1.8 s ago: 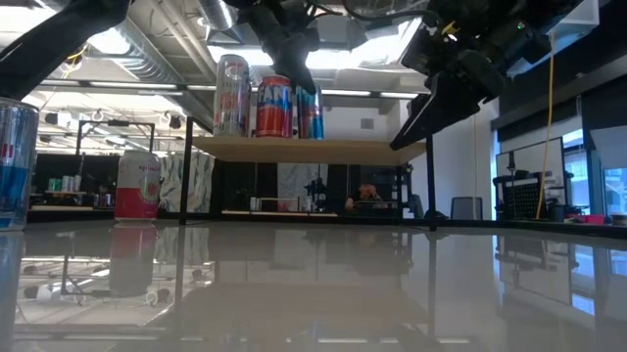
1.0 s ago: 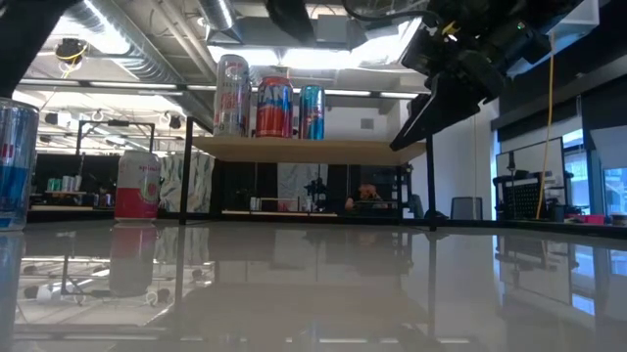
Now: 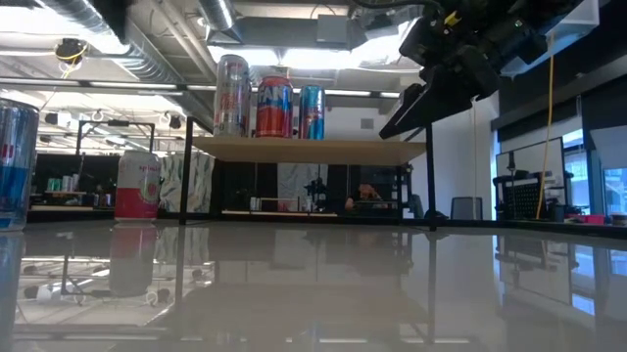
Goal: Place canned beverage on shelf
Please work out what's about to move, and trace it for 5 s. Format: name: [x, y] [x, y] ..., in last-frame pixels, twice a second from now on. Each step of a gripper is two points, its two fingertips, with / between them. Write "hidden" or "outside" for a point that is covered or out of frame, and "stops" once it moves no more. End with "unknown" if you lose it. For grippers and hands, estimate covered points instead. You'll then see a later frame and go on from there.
tall blue Red Bull can: [6, 164] [6, 164] [6, 164] [6, 164] [6, 164] [6, 164] [5, 164] [25, 147] [186, 34] [289, 10] [309, 50]
robot's left gripper: [127, 45]/[127, 25] [79, 73]/[83, 62] [62, 63]/[53, 43] [10, 98]/outside [5, 120]/outside [14, 133]/[4, 125] [4, 133]/outside [31, 118]/[26, 109] [170, 8]/outside outside [301, 36]/[306, 29]
robot's right gripper: [396, 129]/[382, 136] [395, 128]/[381, 135] [397, 129]/[382, 136] [396, 129]/[382, 136] [396, 128]/[382, 135] [391, 123]/[378, 131] [391, 123]/[378, 131] [389, 125]/[378, 131] [386, 123]/[376, 128] [432, 100]/[407, 114] [432, 114]/[415, 125]

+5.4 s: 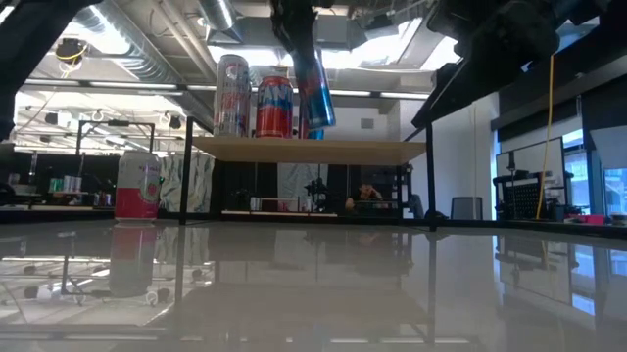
tall blue Red Bull can: [312, 87] [306, 96] [305, 98] [310, 102] [315, 105] stops
robot's left gripper: [307, 67]/[312, 63] [301, 77]/[306, 73] [299, 83]/[304, 79] [300, 84]/[306, 79] [298, 67]/[304, 66] [255, 13]/outside [167, 52]/[171, 46] [143, 99]/[148, 101] [132, 119]/[152, 123] [133, 126]/[155, 128] [128, 153]/[150, 155]
robot's right gripper: [431, 114]/[415, 125] [431, 114]/[415, 125] [431, 114]/[415, 125] [431, 114]/[415, 125] [431, 114]/[415, 125] [431, 114]/[414, 125] [431, 113]/[414, 124] [423, 104]/[407, 116] stops

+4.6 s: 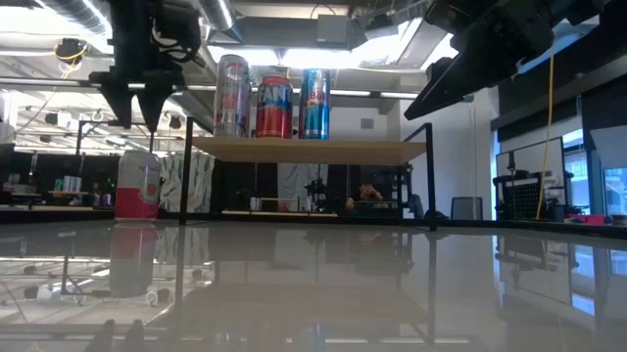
white and pink Spindrift can: [137, 186] [137, 186] [136, 185] [134, 185] [136, 180] [171, 165] [218, 157] [292, 163] [326, 161] [307, 169] [301, 173]
robot's left gripper: [130, 129]/[153, 132] [129, 155]/[151, 157] [129, 166]/[149, 169] [136, 166]/[148, 168] [123, 153]/[132, 153] [145, 135]/[142, 126] [205, 134]/[196, 120] [280, 139]/[277, 129] [316, 124]/[314, 113] [307, 114]/[301, 101] [253, 145]/[239, 142]
robot's right gripper: [424, 105]/[407, 117] [423, 105]/[407, 117] [423, 105]/[407, 117] [423, 105]/[407, 117] [423, 105]/[407, 117] [421, 106]/[406, 116] [421, 105]/[406, 116] [420, 116]/[404, 125] [416, 115]/[399, 124] [415, 113]/[398, 123] [377, 83]/[359, 103]

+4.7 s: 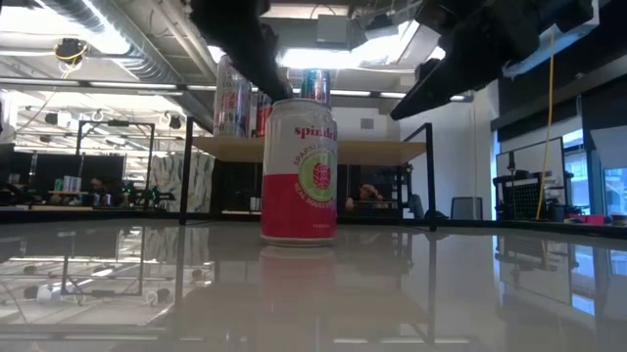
white and pink Spindrift can: [300, 172] [302, 173] [304, 174] [316, 176] [321, 178] [320, 178] [318, 178] [336, 178] [344, 178] [345, 175] [350, 161]
robot's left gripper: [289, 104]/[281, 89] [255, 171]/[244, 172] [271, 174]/[275, 175] [264, 176]/[271, 180] [267, 174]/[273, 179] [259, 165]/[272, 174] [278, 176]/[298, 179] [286, 180]/[297, 177] [287, 178]/[297, 174] stops
robot's right gripper: [408, 105]/[393, 117] [348, 96]/[334, 112] [336, 119]/[318, 125] [311, 87]/[305, 100] [331, 110]/[328, 114] [375, 138]/[364, 131] [354, 145]/[348, 141] [361, 145]/[361, 137] [382, 81]/[364, 96] [343, 116]/[336, 125] [341, 130]/[333, 138]

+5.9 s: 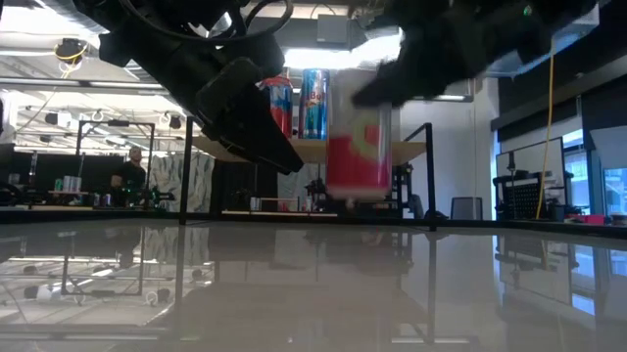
white and pink Spindrift can: [360, 135] [381, 27] [386, 49] [378, 102] [367, 104] [362, 118] stops
robot's left gripper: [292, 173]/[300, 169] [295, 168]/[304, 162] [295, 168]/[303, 162] [295, 168]/[303, 162] [295, 168]/[303, 162] [295, 168]/[303, 162] [294, 168]/[304, 162] [297, 164]/[305, 155] [320, 115]/[328, 74] [310, 92]/[320, 27] [308, 91]/[318, 23]
robot's right gripper: [352, 102]/[342, 110] outside/[375, 7] [379, 27]/[382, 36] [370, 82]/[375, 88] [360, 87]/[366, 93] [354, 104]/[359, 110] [355, 106]/[362, 113] [404, 34]/[400, 56] outside/[482, 37] outside outside

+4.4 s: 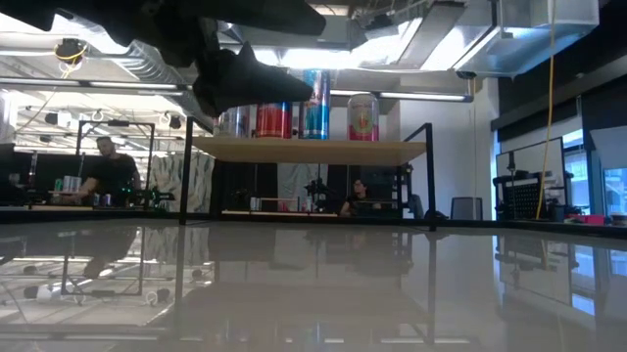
white and pink Spindrift can: hidden hidden hidden hidden hidden hidden [512, 122] [513, 169] [525, 171] [549, 171] [549, 171]
robot's left gripper: [312, 91]/[322, 29] [308, 91]/[318, 23] [308, 91]/[318, 23] [308, 91]/[318, 23] [310, 93]/[321, 27] [317, 99]/[333, 42] [321, 101]/[331, 51] [333, 109]/[339, 67] [338, 108]/[347, 71] [362, 120]/[371, 85] [431, 148]/[471, 131]
robot's right gripper: outside/[612, 4] outside outside outside outside outside/[596, 81] [530, 91]/[468, 106] [551, 145]/[476, 153] [588, 65]/[504, 95] outside/[598, 65] outside

